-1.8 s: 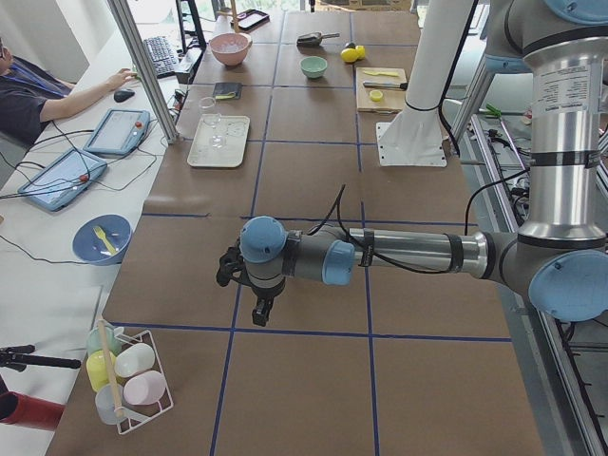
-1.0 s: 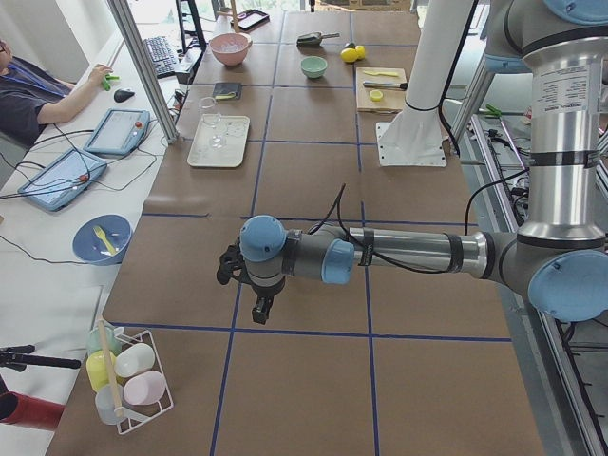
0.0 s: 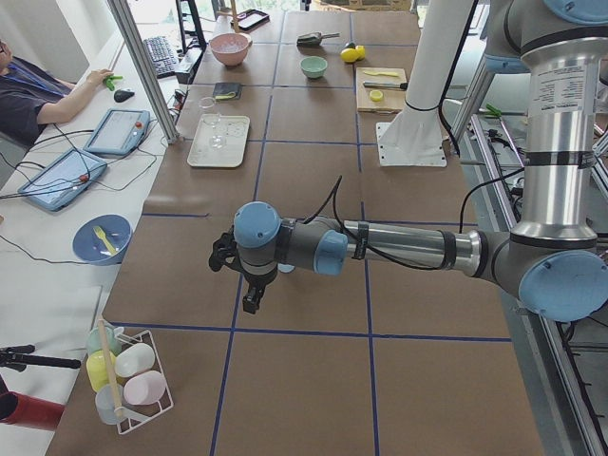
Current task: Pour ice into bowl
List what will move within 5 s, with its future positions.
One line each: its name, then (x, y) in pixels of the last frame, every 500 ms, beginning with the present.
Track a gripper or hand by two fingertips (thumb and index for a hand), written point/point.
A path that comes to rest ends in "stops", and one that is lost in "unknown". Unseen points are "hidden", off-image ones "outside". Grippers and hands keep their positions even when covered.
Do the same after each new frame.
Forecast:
green bowl: (313, 66) (313, 66) (313, 66) (313, 66) (314, 66) (314, 66) (314, 66) (314, 69) (310, 83) (306, 97) (300, 120)
robot's right gripper: (308, 12)/(305, 5) (306, 15)/(302, 10) (302, 36)/(297, 30) (305, 54)/(303, 44) (313, 62)/(312, 52) (316, 64)/(316, 58) (316, 63)/(316, 62) (312, 62)/(312, 61) (302, 69)/(302, 69) (305, 87)/(305, 87) (302, 113)/(302, 112)

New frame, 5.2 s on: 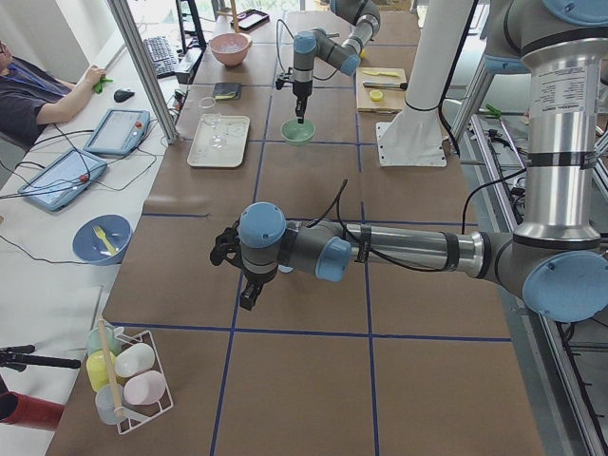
green bowl: (297, 132) (299, 140) (300, 144) stops
robot's left gripper: (251, 302)/(267, 272) (251, 302)/(267, 272) (251, 302)/(267, 272) (251, 302)/(267, 272) (250, 300)/(266, 270) (250, 297)/(265, 268) (248, 294)/(263, 264) (221, 260)/(244, 236) (234, 237)/(253, 213) (248, 233)/(262, 209) (261, 247)/(272, 224)
robot's right gripper: (300, 124)/(300, 124) (303, 135)/(304, 134) (300, 138)/(301, 136) (287, 125)/(292, 115) (281, 82)/(282, 70) (286, 32)/(281, 22) (308, 10)/(303, 2) (313, 8)/(310, 1) (315, 9)/(312, 1) stops

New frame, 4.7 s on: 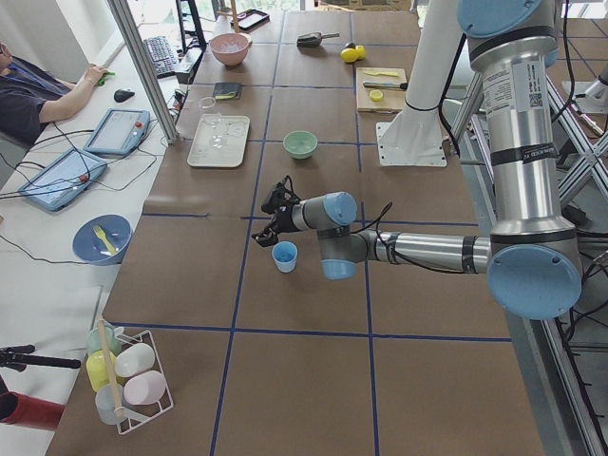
robot's left gripper: (253, 236)/(266, 213) (263, 250)/(273, 226) (280, 253)/(287, 229) (287, 260)/(292, 236) (289, 264)/(294, 241) (288, 266)/(292, 243) (287, 270)/(291, 247) (285, 271)/(289, 248) (281, 273)/(284, 251) stops

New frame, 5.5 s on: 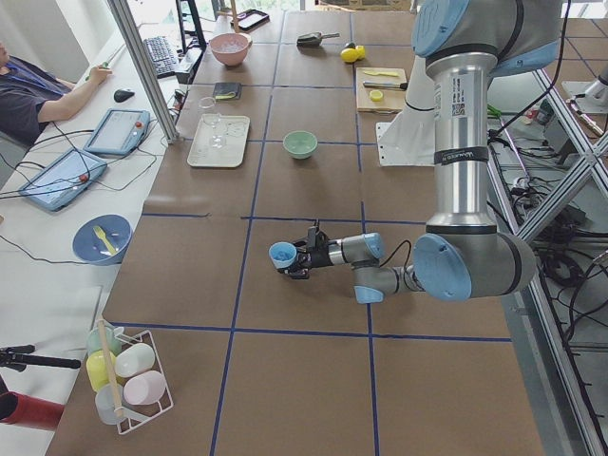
light blue cup: (283, 256) (281, 235) (278, 215) (275, 190) (273, 167) (275, 152) (282, 145) (291, 144) (293, 143) (289, 141) (288, 139)
human hand: (104, 66)/(112, 71) (103, 66)/(112, 71) (102, 66)/(111, 71) (100, 66)/(110, 69) (97, 64)/(107, 67) (95, 64)/(105, 65) (93, 63)/(102, 65) (90, 62)/(100, 65) (94, 67)/(103, 67) (100, 74)/(107, 70) (100, 75)/(108, 70)
robot's left gripper: (278, 270)/(280, 254) (273, 258)/(278, 244) (269, 233)/(276, 221) (264, 202)/(274, 196) (261, 169)/(271, 169) (264, 155)/(273, 157) (268, 145)/(276, 153) (283, 140)/(288, 153) (288, 135)/(292, 150) (280, 135)/(283, 150) (278, 129)/(281, 146)

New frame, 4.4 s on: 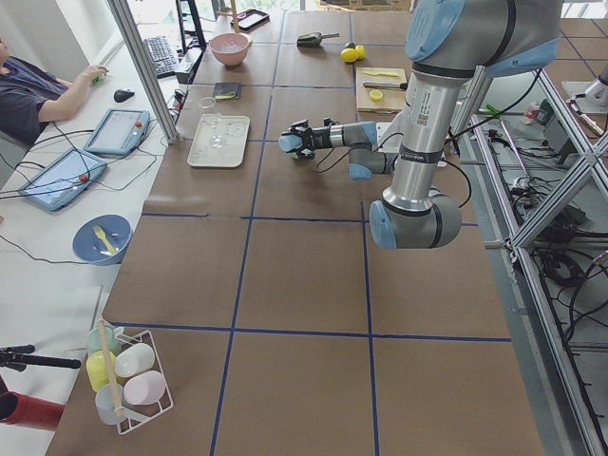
light blue cup: (290, 142) (288, 140) (287, 138) (281, 138) (273, 142) (264, 145) (263, 172) (265, 205) (267, 231) (271, 242) (275, 253)
human hand: (100, 74)/(107, 69) (100, 75)/(108, 70) (100, 76)/(108, 71) (100, 76)/(108, 72) (99, 77)/(107, 73) (99, 78)/(107, 74) (86, 73)/(95, 69) (70, 68)/(80, 63) (58, 64)/(69, 59) (55, 65)/(65, 60) (52, 66)/(60, 61)
robot's left gripper: (281, 135)/(285, 151) (278, 129)/(281, 145) (278, 130)/(281, 146) (277, 127)/(280, 143) (269, 121)/(273, 136) (252, 142)/(262, 150) (255, 173)/(268, 171) (262, 211)/(273, 201) (261, 252)/(266, 237) (263, 268)/(267, 251) (271, 270)/(274, 254)

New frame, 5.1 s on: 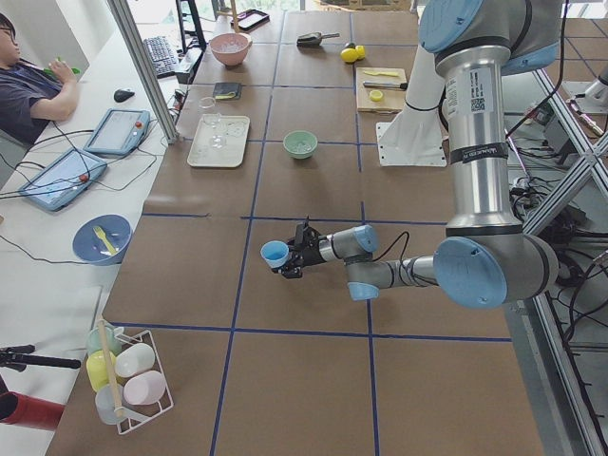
human hand: (51, 66)/(60, 61) (55, 66)/(63, 59) (58, 65)/(65, 57) (59, 63)/(65, 55) (61, 62)/(65, 53) (63, 63)/(69, 57) (65, 65)/(73, 61) (67, 66)/(77, 65) (67, 69)/(77, 67) (66, 72)/(76, 68) (65, 75)/(74, 70)
robot's left gripper: (272, 270)/(275, 254) (278, 271)/(282, 255) (280, 272)/(284, 253) (278, 269)/(282, 246) (274, 259)/(280, 235) (260, 246)/(272, 227) (231, 242)/(251, 228) (204, 269)/(227, 249) (236, 311)/(247, 279) (261, 325)/(269, 290) (260, 327)/(270, 293)
robot's right gripper: (323, 1)/outside (323, 1)/outside (323, 1)/outside (323, 1)/outside (323, 1)/outside (322, 1)/outside (322, 1)/outside (321, 0)/outside outside (313, 2)/outside (307, 24)/(303, 19)

